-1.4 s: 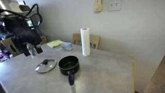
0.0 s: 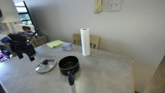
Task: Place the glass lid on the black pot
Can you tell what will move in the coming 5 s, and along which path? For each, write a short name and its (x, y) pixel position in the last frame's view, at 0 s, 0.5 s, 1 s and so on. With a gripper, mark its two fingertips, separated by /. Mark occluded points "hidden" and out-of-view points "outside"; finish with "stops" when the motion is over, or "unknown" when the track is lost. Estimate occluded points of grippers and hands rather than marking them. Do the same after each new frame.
glass lid with black knob: (46, 66) (46, 66) (46, 66) (46, 66) (46, 66) (47, 66) (42, 68) stops
gripper: (33, 60)/(22, 58) (37, 61)/(29, 57) (38, 60)/(29, 56) (42, 57)/(31, 56) (50, 58)/(41, 60) (55, 58)/(47, 59) (48, 62)/(40, 61) (46, 63)/(38, 61) (43, 63)/(34, 62) (45, 62)/(34, 63) (43, 64)/(33, 66)

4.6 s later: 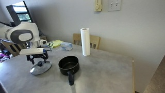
glass lid with black knob: (41, 68) (40, 68) (39, 67) (41, 62) (45, 54) (59, 51) (68, 54) (70, 60) (69, 61) stops
gripper: (45, 62)/(34, 64) (43, 65)/(33, 66) (41, 65)/(37, 65) (42, 60)/(37, 60) (44, 50)/(40, 51) (60, 48)/(56, 49) (70, 51)/(66, 51) (72, 58)/(67, 58) (71, 59)/(66, 59) (70, 60)/(65, 60) (71, 58)/(63, 58)

